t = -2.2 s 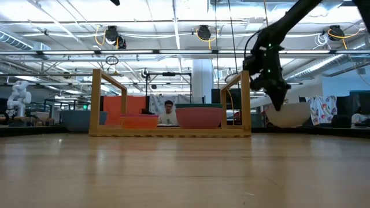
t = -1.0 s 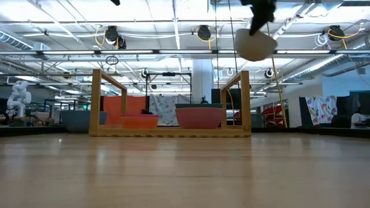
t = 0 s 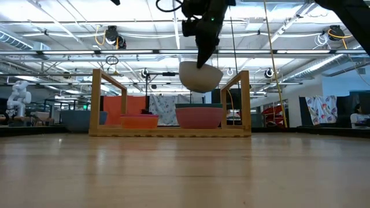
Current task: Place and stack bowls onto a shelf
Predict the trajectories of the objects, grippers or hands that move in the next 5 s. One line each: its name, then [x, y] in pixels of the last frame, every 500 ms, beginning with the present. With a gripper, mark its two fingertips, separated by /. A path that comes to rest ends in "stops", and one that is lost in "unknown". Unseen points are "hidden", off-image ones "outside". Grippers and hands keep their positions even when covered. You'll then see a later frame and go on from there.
beige bowl: [200, 77] [200, 91] [200, 97] [200, 103] [200, 106] stops
robot's left gripper: [120, 6]/[120, 6] [120, 6]/[120, 6] [120, 6]/[120, 6] [120, 6]/[120, 6] [120, 6]/[120, 6] [120, 6]/[120, 6] [122, 3]/[123, 3] [119, 8]/[119, 8] outside [116, 4]/[116, 4] [113, 31]/[114, 29]
robot's right gripper: [198, 68]/[198, 68] [199, 84]/[199, 84] [202, 98]/[202, 98] [199, 97]/[199, 97] [202, 97]/[202, 98] [202, 51]/[201, 52] [224, 3]/[223, 6] outside [265, 6]/[262, 10] outside outside

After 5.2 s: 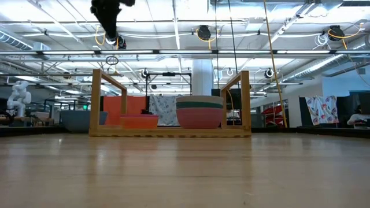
robot's left gripper: [112, 39]/[114, 39] [92, 53]/[98, 54] [92, 71]/[97, 72] [81, 92]/[84, 91] [72, 97]/[74, 97] [87, 102]/[93, 102] [100, 102]/[105, 101] [100, 110]/[105, 110] [99, 112]/[104, 111] [96, 112]/[101, 111] [94, 119]/[99, 118]

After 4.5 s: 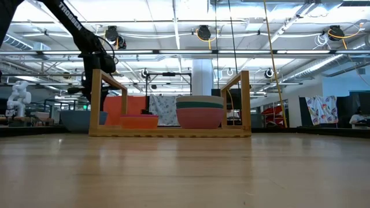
blue bowl: [84, 121] [79, 117] [77, 117] [76, 116] [76, 117] [79, 119] [83, 121] stops
robot's left gripper: [96, 112]/[101, 111] [94, 119]/[99, 118] [94, 119]/[100, 119] [97, 119]/[98, 119] [98, 119]/[99, 119] [104, 118]/[106, 118] [97, 115]/[98, 114] [91, 89]/[93, 89] [81, 89]/[81, 89] [78, 93]/[78, 93] [76, 94]/[77, 93]

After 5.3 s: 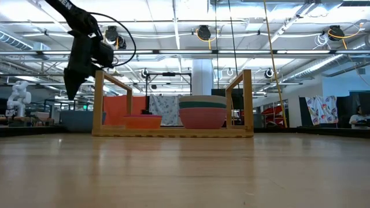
robot's left gripper: [71, 100]/[71, 100] [73, 108]/[74, 108] [70, 107]/[70, 107] [71, 108]/[71, 108] [70, 114]/[70, 115] [72, 110]/[72, 110] [74, 109]/[73, 110] [75, 110]/[74, 110] [76, 111]/[76, 111] [76, 113]/[75, 113] [79, 117]/[78, 117]

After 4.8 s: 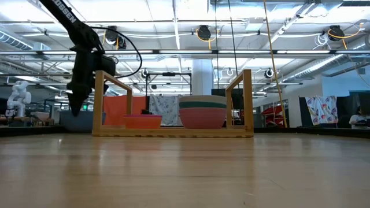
blue bowl: [83, 121] [82, 120] [76, 107] [79, 70] [103, 45] [135, 47] [167, 46] [186, 55] [193, 67] [194, 82] [194, 84]
robot's left gripper: [76, 116]/[75, 116] [79, 117]/[79, 117] [75, 106]/[75, 106] [80, 62]/[80, 62] [101, 36]/[101, 36] [134, 40]/[134, 40] [166, 38]/[166, 38] [185, 47]/[185, 47] [190, 59]/[190, 58] [190, 77]/[190, 76] [191, 79]/[191, 79]

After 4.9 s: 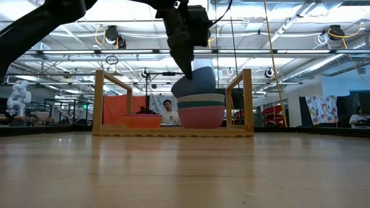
blue bowl: [194, 84] [195, 84] [196, 93] [199, 92] [199, 84] [201, 87] [200, 92] [201, 91] [202, 91] [203, 93] [204, 96]
robot's left gripper: [191, 79]/[191, 79] [191, 79]/[191, 79] [193, 89]/[193, 88] [197, 89]/[197, 88] [199, 76]/[199, 76] [201, 78]/[201, 77] [202, 83]/[202, 82] stops

